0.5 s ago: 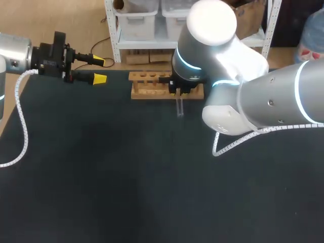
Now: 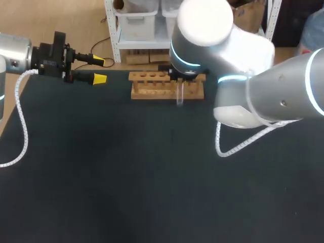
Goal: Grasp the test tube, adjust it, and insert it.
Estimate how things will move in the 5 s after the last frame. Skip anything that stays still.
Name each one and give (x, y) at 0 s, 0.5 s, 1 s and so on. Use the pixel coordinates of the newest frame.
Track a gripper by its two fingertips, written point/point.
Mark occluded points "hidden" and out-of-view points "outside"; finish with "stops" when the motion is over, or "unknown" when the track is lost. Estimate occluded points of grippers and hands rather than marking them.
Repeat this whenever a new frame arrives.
clear glass test tube: (180, 75) (184, 61) (187, 47) (190, 36) (190, 39) (188, 40) (184, 42) (182, 42) (183, 43) (184, 44) (185, 45)
right gripper: (177, 80)/(184, 80) (180, 65)/(188, 65) (183, 50)/(191, 50) (186, 38)/(194, 38) (186, 39)/(194, 39) (184, 40)/(192, 40) (179, 41)/(188, 42) (178, 42)/(186, 43) (178, 43)/(187, 44) stops

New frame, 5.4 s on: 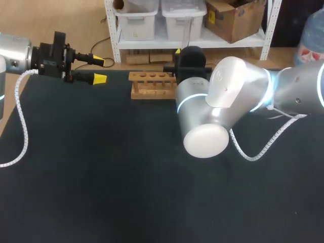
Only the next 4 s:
clear glass test tube: (184, 49) (183, 54) (182, 59) (181, 63) stops
right gripper: (179, 49)/(188, 50) (178, 54)/(187, 55) (176, 59)/(187, 59) (172, 62)/(190, 62) (168, 62)/(193, 63) (165, 59)/(194, 60) (168, 55)/(197, 57) (173, 55)/(202, 57) (178, 55)/(205, 59)

